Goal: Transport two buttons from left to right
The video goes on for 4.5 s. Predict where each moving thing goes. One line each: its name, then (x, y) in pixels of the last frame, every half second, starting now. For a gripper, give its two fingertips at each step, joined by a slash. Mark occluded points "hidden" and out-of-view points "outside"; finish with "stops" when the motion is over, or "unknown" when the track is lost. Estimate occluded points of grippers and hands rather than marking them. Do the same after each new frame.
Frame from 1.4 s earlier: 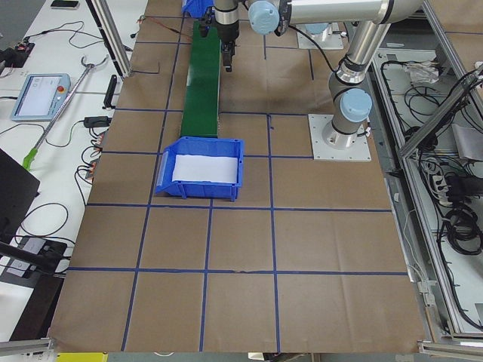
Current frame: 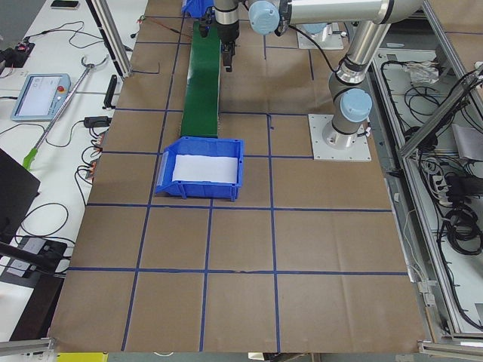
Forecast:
robot's right gripper: (209, 3)/outside (208, 2)/outside outside outside outside outside outside stops

